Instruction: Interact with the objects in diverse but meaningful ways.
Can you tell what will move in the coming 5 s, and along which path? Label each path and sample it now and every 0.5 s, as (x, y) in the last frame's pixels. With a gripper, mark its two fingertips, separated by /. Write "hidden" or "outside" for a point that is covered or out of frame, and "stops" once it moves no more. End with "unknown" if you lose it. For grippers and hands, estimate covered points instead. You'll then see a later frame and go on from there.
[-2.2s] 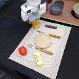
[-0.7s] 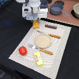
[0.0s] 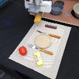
golden bread loaf: (38, 18) (42, 14) (42, 16) (40, 21) (44, 26) (49, 31) (49, 35) (47, 38) (45, 41) (45, 41) (45, 41)
gripper: (36, 15)/(42, 16) (40, 10)/(47, 10) (39, 12)/(46, 12) (35, 18)/(42, 17) (38, 22)/(46, 21) (44, 28)/(51, 26) (44, 32)/(51, 30) (42, 34)/(49, 33) (41, 36)/(47, 35) (40, 32)/(51, 31) (44, 21)/(56, 19)

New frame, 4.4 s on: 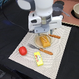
gripper: (40, 34)/(51, 32) (43, 22)/(55, 20) (45, 21)/(54, 17) (46, 23)/(51, 17) (48, 23)/(53, 16) (49, 24)/(54, 17) (50, 26)/(54, 19) (50, 28)/(54, 22) (51, 29)/(53, 24) (52, 27)/(53, 26) (54, 25)/(55, 24)

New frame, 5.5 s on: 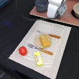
brown sausage: (55, 17) (51, 14) (46, 15) (40, 20) (34, 26) (28, 33) (25, 37) stops
gripper: (55, 16)/(56, 15) (51, 10)/(52, 9) (45, 14)/(46, 13) (40, 19)/(41, 18) (34, 25)/(36, 24) (28, 32)/(29, 31) (24, 36)/(28, 33) (25, 31)/(33, 26) (23, 27)/(33, 21) (20, 32)/(31, 25) (19, 41)/(31, 34)

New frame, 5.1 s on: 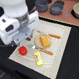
red tomato: (23, 51) (23, 51) (23, 51) (23, 51) (23, 51) (25, 50) (32, 43) (41, 26) (51, 9) (57, 3) (58, 0)
gripper: (19, 43)/(31, 36) (18, 50)/(29, 43) (17, 53)/(28, 47) (18, 53)/(28, 47) (20, 52)/(26, 48) (21, 52)/(27, 48) (28, 45)/(34, 40) (37, 26)/(43, 21) (48, 10)/(52, 5) (54, 2)/outside outside

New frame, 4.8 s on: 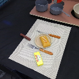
red tomato: (58, 0) (58, 0) (58, 0) (58, 2) (57, 4) (57, 4) (59, 2) (61, 0) (61, 1) (60, 4) (58, 7)
gripper: outside outside outside (57, 3)/outside (57, 6)/(57, 2) (57, 6)/(57, 3) (60, 0)/outside outside (62, 0)/outside (60, 5)/(60, 1) (57, 8)/(58, 5)

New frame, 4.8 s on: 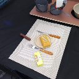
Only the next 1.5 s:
red tomato: (59, 6) (57, 7) (57, 7) (57, 8)
gripper: (58, 7)/(58, 4) (57, 9)/(57, 5) (57, 9)/(57, 5) (56, 9)/(56, 6)

